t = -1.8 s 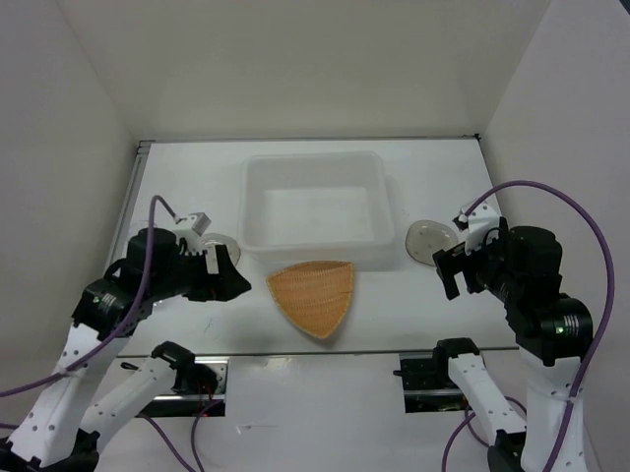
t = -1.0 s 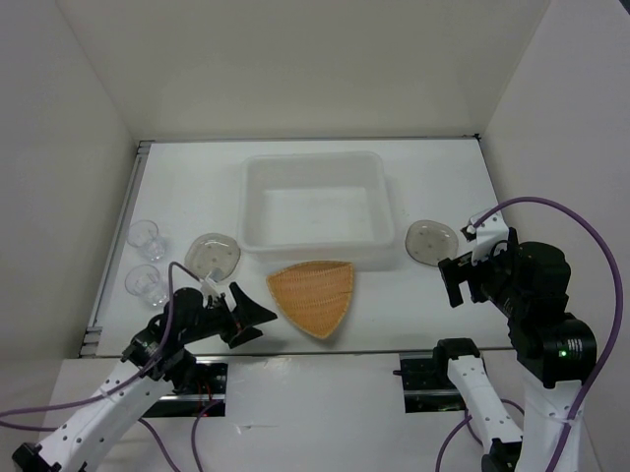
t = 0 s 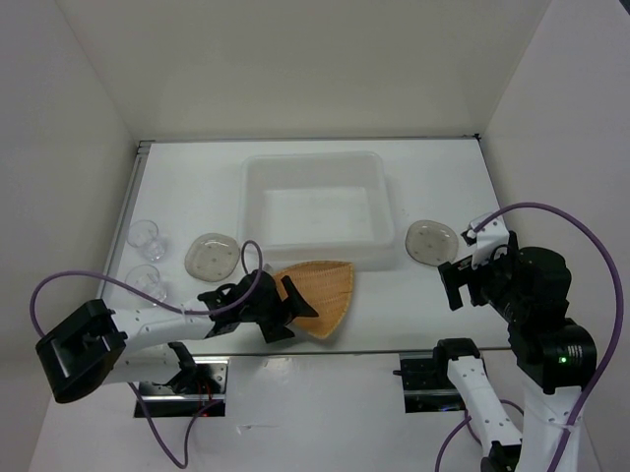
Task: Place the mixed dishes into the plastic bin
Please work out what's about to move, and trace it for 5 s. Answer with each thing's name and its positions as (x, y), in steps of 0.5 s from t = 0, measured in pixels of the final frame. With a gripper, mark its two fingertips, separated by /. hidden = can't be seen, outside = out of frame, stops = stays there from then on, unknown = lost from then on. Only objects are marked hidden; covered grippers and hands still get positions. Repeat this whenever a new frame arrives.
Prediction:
triangular woven tray: (314, 297) (314, 297) (322, 294) (311, 292) (356, 202) (346, 168) (345, 197) (346, 205) stops
robot's left gripper: (294, 332)/(316, 313) (299, 327)/(318, 308) (307, 320)/(309, 318) (288, 314)/(288, 314) (335, 228)/(335, 228) (339, 189)/(339, 189) (340, 216)/(340, 216) (340, 231)/(340, 231) (337, 236)/(350, 210) (272, 176)/(300, 155) (227, 181)/(262, 170)
robot's right gripper: (443, 276)/(483, 257) (443, 276)/(483, 257) (445, 278)/(486, 260) (454, 274)/(500, 266) (458, 265)/(505, 259) (459, 255)/(507, 249) (459, 250)/(507, 246) (459, 249)/(507, 245) (459, 249)/(507, 244) (457, 230)/(502, 225) (439, 214)/(473, 210)

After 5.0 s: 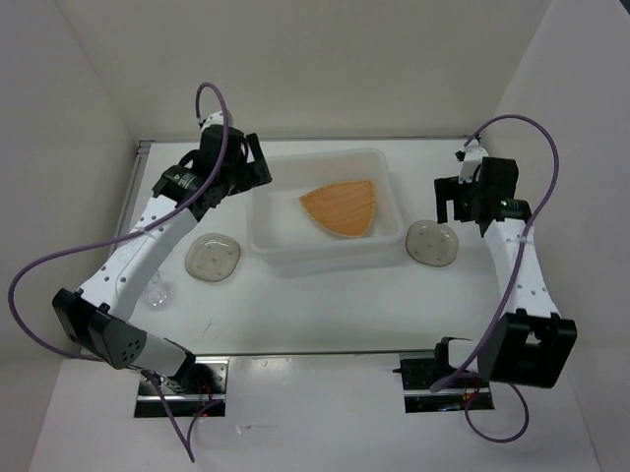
smoky glass plate: (431, 243) (431, 243) (431, 243) (430, 244) (428, 248) (426, 252) (432, 191) (377, 177) (340, 195) (342, 203) (346, 204)
robot's left gripper: (231, 182)/(266, 171) (212, 192)/(246, 183) (213, 195)/(245, 184) (209, 215)/(241, 201) (209, 218)/(240, 204) (209, 226)/(240, 211) (207, 223)/(237, 208) (204, 210)/(237, 201) (203, 214)/(237, 209) (194, 213)/(227, 208) (181, 220)/(212, 210)
robot's right gripper: (439, 211)/(473, 206) (451, 231)/(480, 233) (446, 237)/(471, 242) (440, 238)/(463, 243) (441, 242)/(448, 244) (446, 249)/(446, 249) (467, 189)/(467, 189) (379, 146)/(379, 146) (355, 180)/(355, 180) (356, 185)/(360, 183) (356, 167)/(384, 155)

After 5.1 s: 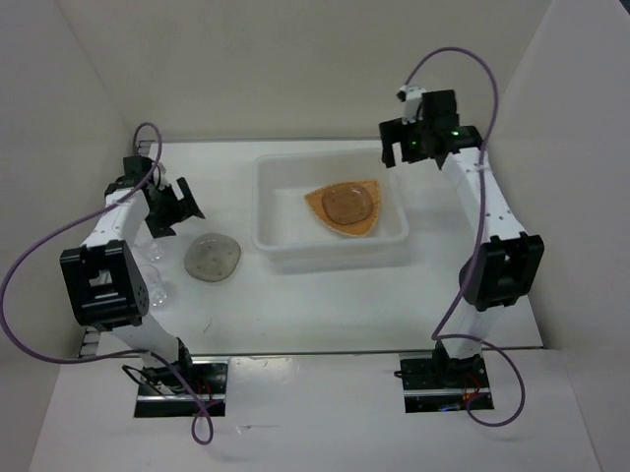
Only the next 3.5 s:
smoky glass plate: (213, 257) (213, 257) (209, 256) (207, 255) (208, 255) (218, 255) (236, 241) (228, 221)
robot's left gripper: (177, 232)/(204, 217) (191, 243)/(214, 227) (189, 245)/(216, 233) (181, 228)/(210, 217) (182, 243)/(211, 234) (197, 247)/(218, 239) (217, 247)/(217, 246) (204, 223)/(204, 223)
robot's right gripper: (384, 159)/(415, 150) (424, 207)/(457, 204) (444, 239)/(480, 233) (456, 243)/(496, 235) (461, 250)/(503, 243) stops

